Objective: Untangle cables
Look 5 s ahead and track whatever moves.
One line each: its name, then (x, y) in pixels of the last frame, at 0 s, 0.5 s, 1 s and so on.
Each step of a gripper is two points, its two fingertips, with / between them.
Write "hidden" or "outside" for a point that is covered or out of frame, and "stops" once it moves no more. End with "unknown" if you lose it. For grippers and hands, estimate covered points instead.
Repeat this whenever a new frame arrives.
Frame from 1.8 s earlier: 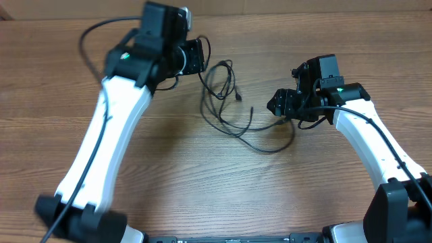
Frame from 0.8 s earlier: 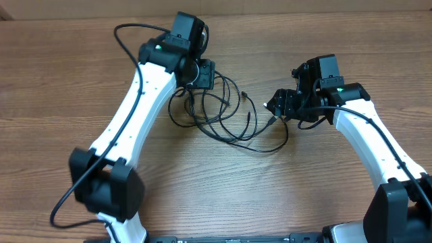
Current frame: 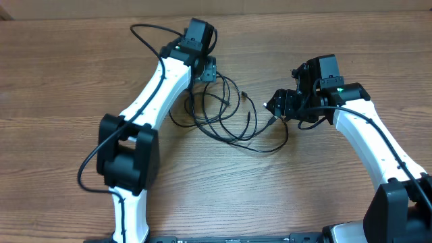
black cable with small plugs: (227, 113) (231, 117) (231, 92) (228, 76) (232, 82) (240, 87) (246, 88) (251, 86) (256, 85) (254, 90) (252, 97)
black cable with black plugs: (221, 108) (228, 111) (225, 82) (221, 67) (226, 74) (234, 79) (240, 84) (247, 89) (254, 94) (253, 98) (251, 101)
black cable with silver plug: (233, 120) (235, 123) (239, 104) (237, 88) (238, 90) (243, 93) (248, 97) (253, 101) (258, 106) (258, 108) (256, 110)
robot's left gripper: (186, 74)/(208, 74) (211, 95)/(215, 95) (216, 62)/(216, 62) (222, 48)/(222, 48) (233, 49)/(233, 49) (242, 56)/(242, 56) (217, 71)/(217, 71) (192, 84)/(203, 85) stops
robot's right gripper: (270, 107)/(291, 111) (270, 107)/(291, 112) (262, 108)/(283, 111) (246, 100)/(261, 100) (245, 100)/(257, 99) (247, 82)/(256, 79) (263, 92)/(263, 92) (294, 65)/(294, 65) outside outside (331, 17)/(333, 17)

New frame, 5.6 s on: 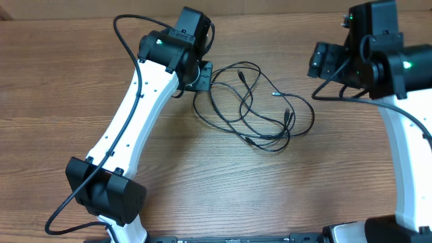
black cable with small plugs: (248, 105) (248, 105) (248, 105) (248, 105) (244, 95) (269, 86) (312, 102) (335, 129) (332, 142) stops
black cable with black plugs: (248, 106) (248, 106) (248, 106) (248, 106) (247, 106) (247, 106) (255, 105) (263, 103) stops
robot's left gripper: (192, 83)/(195, 83) (145, 94)/(157, 92) (135, 96)/(150, 92) (135, 96)/(151, 91) (134, 95)/(153, 90) stops
robot's right gripper: (312, 64)/(349, 72) (286, 83)/(320, 85) (277, 105)/(303, 107) (278, 113)/(278, 113) (255, 63)/(255, 63) (309, 12)/(309, 12) outside outside (380, 58)/(403, 84) (326, 89)/(350, 108) (328, 97)/(340, 114)

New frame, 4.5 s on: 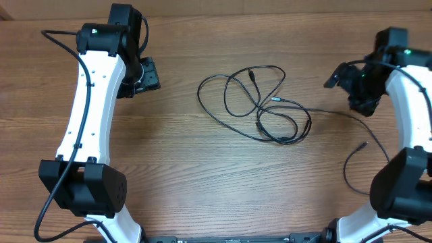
black cable with small plugs: (332, 142) (332, 142) (332, 142) (332, 141) (328, 132) (331, 87) (349, 41) (363, 49) (387, 93) (384, 98) (383, 97)
robot's right gripper: (326, 89)/(350, 108) (328, 97)/(340, 114) (327, 101)/(337, 118) (328, 101)/(335, 115) (325, 104)/(325, 104) (344, 37)/(344, 37) outside outside outside (414, 45)/(427, 58) (324, 52)/(346, 62)

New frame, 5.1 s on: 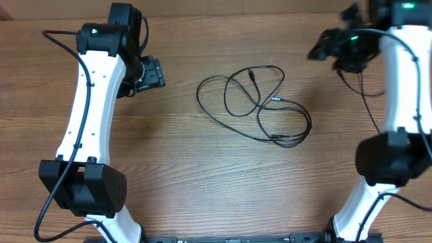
black cable with black plugs: (265, 105) (265, 105) (257, 100) (257, 56) (287, 28) (344, 28) (388, 44) (386, 65) (377, 76) stops
robot's right gripper: (309, 59)/(330, 68) (270, 84)/(286, 88) (254, 87)/(254, 87) (259, 11)/(259, 11) outside outside outside outside (384, 53)/(405, 74) (306, 93)/(331, 107) (291, 122)/(315, 140)

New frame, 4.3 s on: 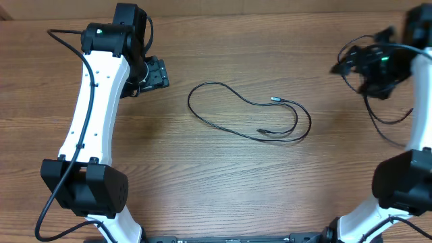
black cable with silver plug: (252, 113) (249, 113) (246, 112) (258, 107) (331, 86) (384, 78) (382, 101) stops
robot's left gripper: (135, 93)/(162, 85) (135, 92)/(163, 85) (135, 92)/(162, 85) (135, 93)/(162, 85) (135, 93)/(162, 85) (135, 93)/(163, 85) (142, 83)/(171, 77) (127, 98)/(164, 94) (117, 123)/(155, 118) (104, 130)/(144, 121) (96, 155)/(137, 146)
robot's right gripper: (331, 74)/(356, 90) (291, 116)/(317, 132) (283, 123)/(305, 143) (287, 128)/(287, 128) (343, 46)/(343, 46) (429, 47)/outside (346, 44)/(373, 61) (281, 71)/(315, 73) (291, 92)/(328, 97) (312, 86)/(353, 90) (317, 123)/(357, 126)

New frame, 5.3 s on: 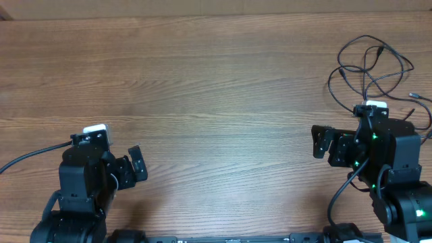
robot's left gripper: (96, 157)/(138, 149) (97, 157)/(138, 149) (96, 158)/(138, 149) (96, 157)/(138, 149) (96, 157)/(138, 149) (96, 158)/(138, 149) (96, 158)/(138, 149) (96, 158)/(138, 149) (104, 160)/(143, 153) (119, 144)/(154, 142) (125, 141)/(161, 144)
robot's right gripper: (315, 130)/(355, 133) (317, 128)/(357, 131) (321, 125)/(360, 125) (318, 131)/(356, 127) (306, 136)/(343, 131) (304, 139)/(340, 133) stops

